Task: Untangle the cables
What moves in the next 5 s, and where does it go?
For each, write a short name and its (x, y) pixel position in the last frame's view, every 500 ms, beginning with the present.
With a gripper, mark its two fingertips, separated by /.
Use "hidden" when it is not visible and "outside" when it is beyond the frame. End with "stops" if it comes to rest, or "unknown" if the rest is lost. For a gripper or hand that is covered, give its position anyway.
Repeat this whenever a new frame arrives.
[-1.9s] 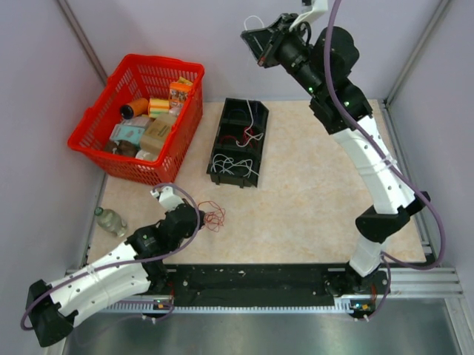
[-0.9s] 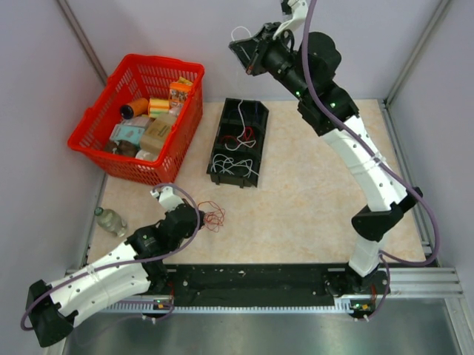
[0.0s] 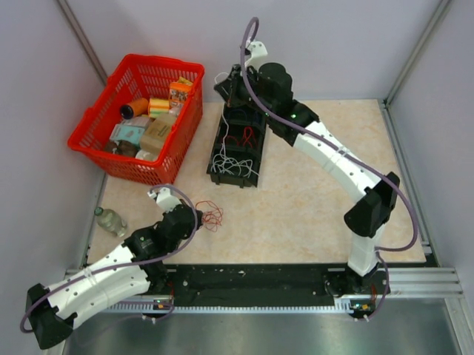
white cable: (224, 135) (228, 140) (232, 145) (236, 151) (232, 157) (230, 161) stops
thin red cable: (211, 217) (211, 217) (210, 217) (210, 217) (212, 218) (214, 217) (217, 216) (225, 217) (237, 220) (242, 221) (243, 219)
thin red cable: (210, 214) (209, 214) (209, 214) (208, 214) (210, 215) (212, 214) (215, 213) (224, 215) (235, 217) (241, 220) (241, 218)
robot's left gripper: (200, 212)/(200, 212) (198, 213)/(198, 213) (198, 212)/(198, 212) (198, 212)/(198, 212) (199, 212)/(199, 212) (201, 211)/(201, 211) (205, 209)/(205, 209) (212, 209)/(212, 209) (232, 208)/(232, 208) (236, 213)/(236, 213) (223, 204)/(237, 205)
robot's right gripper: (215, 87)/(215, 87) (228, 145)/(228, 145) (229, 135)/(229, 135) (231, 104)/(231, 104) (225, 152)/(225, 152) (224, 151)/(224, 151) (217, 158)/(228, 154) (227, 160)/(242, 154) (249, 217)/(257, 211) (246, 209)/(246, 209) (248, 206)/(248, 206)

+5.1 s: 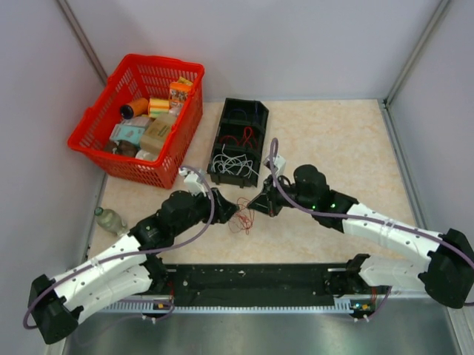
thin red cable: (244, 217) (254, 209) (285, 182) (309, 170) (320, 164) (355, 161) (363, 135) (310, 163) (304, 211) (304, 219) (301, 216)
thin red cable: (241, 217) (242, 214) (228, 210) (201, 201) (172, 199) (131, 201) (168, 196) (204, 193) (207, 193) (211, 195) (213, 197)
robot's left gripper: (224, 205)/(238, 206) (236, 211)/(236, 211) (205, 209)/(205, 209) (162, 208)/(162, 208) (133, 208)/(133, 208) (110, 208)/(110, 208) (154, 189)/(154, 189) (190, 183)/(190, 183) (193, 184)/(193, 184) (197, 187)/(197, 187) (198, 188)/(198, 188)
robot's right gripper: (247, 205)/(247, 205) (256, 196)/(256, 196) (346, 152)/(346, 152) (395, 145)/(395, 145) (412, 134)/(412, 134) (417, 126)/(417, 126) (366, 114)/(366, 114) (353, 126)/(353, 126) (307, 192)/(307, 192) (305, 214)/(311, 216) (300, 219)/(304, 220)

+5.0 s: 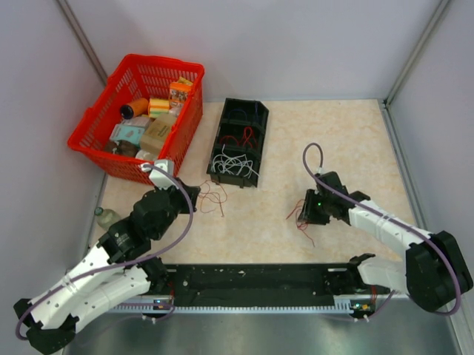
thin red cable: (302, 219) (290, 166) (263, 136) (242, 136) (235, 139) stops
thin red cable: (213, 197) (216, 200) (221, 203) (225, 205) (226, 205) (228, 207) (237, 204) (241, 205) (244, 208) (237, 162) (236, 132)
robot's left gripper: (198, 188)/(198, 188) (203, 190)/(203, 190) (212, 196)/(212, 196) (213, 196)/(213, 196) (213, 196)/(213, 196) (216, 197)/(216, 197) (224, 192)/(224, 192) (228, 192)/(228, 192) (232, 191)/(232, 191) (192, 178)/(213, 178) (176, 182)/(198, 180)
robot's right gripper: (299, 219)/(305, 221) (286, 161)/(286, 161) (246, 125)/(246, 125) (231, 129)/(231, 129) (232, 138)/(237, 137) (239, 127)/(255, 123) (239, 194)/(247, 189) (233, 201)/(234, 200) (233, 201)/(233, 200) (229, 160)/(229, 160) (230, 99)/(230, 99)

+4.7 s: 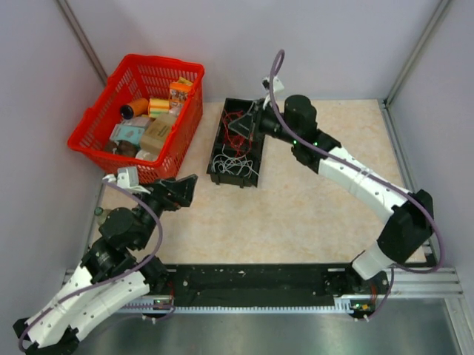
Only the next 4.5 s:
robot's left gripper: (175, 177)/(196, 175) (179, 183)/(202, 182) (185, 184)/(208, 185) (188, 185)/(211, 187) (190, 186)/(213, 188) (189, 186)/(212, 189) (190, 187)/(212, 189) (192, 188)/(216, 189) stops
robot's right gripper: (230, 125)/(230, 125) (230, 108)/(230, 108) (230, 126)/(230, 126) (230, 135)/(241, 131) (227, 144)/(233, 140) (228, 144)/(232, 141) (229, 146)/(231, 145) (234, 137)/(234, 137) (235, 138)/(235, 138) (238, 126)/(251, 118)

